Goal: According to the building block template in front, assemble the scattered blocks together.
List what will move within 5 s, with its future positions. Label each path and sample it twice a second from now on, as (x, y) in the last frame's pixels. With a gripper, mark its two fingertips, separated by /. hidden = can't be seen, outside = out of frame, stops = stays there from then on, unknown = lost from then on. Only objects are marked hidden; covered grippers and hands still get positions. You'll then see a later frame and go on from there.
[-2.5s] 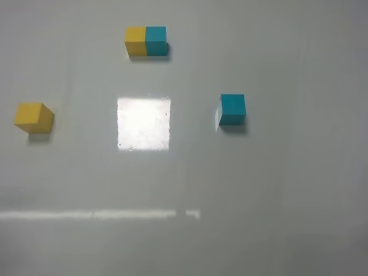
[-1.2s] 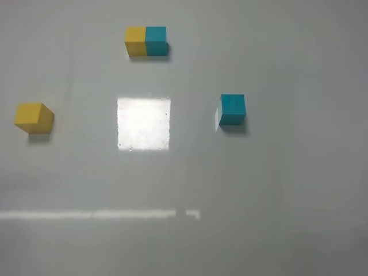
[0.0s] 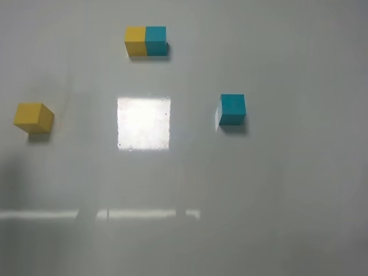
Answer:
yellow cube: (35, 118) (35, 118) (35, 118) (35, 118) (35, 118) (40, 107) (76, 80) (147, 71) (183, 94) (192, 101) (201, 109)
black robot gripper: outside outside (9, 137)/(9, 89) (18, 135)/(20, 94) (30, 133)/(34, 102) (43, 122)/(48, 97) (79, 96)/(81, 70) (148, 86)/(149, 61) (185, 108)/(185, 84) (194, 114)/(194, 91) (203, 121)/(204, 99)

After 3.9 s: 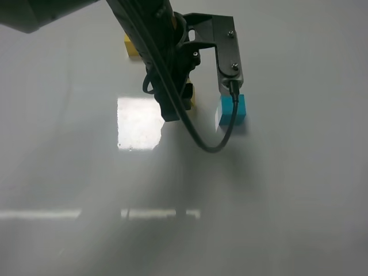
yellow cube: (182, 93) (191, 100) (200, 108) (205, 112) (208, 112) (209, 112) (209, 112) (209, 112) (208, 109) (206, 96) (191, 78)
teal cube: (232, 109) (232, 109) (232, 109) (232, 109) (233, 110) (233, 110) (233, 110) (233, 110) (233, 106) (232, 94) (218, 75)
black robot gripper: (183, 107)/(183, 83) (193, 113)/(193, 90) (202, 120)/(202, 98) (207, 123)/(208, 102) (207, 127)/(206, 98) (222, 117)/(219, 82) (232, 117)/(228, 83) (233, 130)/(229, 97) (232, 125)/(229, 99) (230, 110)/(228, 85) (216, 90)/(214, 65)

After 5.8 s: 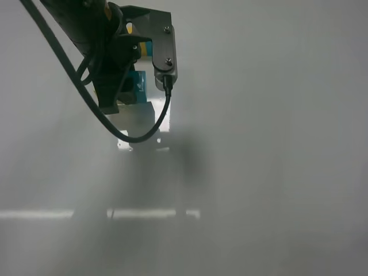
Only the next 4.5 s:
yellow cube: (108, 89) (111, 98) stops
teal cube: (133, 87) (135, 97) stops
black robot gripper: (127, 103)/(129, 78) (129, 111)/(130, 88) (132, 117)/(133, 78) outside outside outside outside outside outside outside

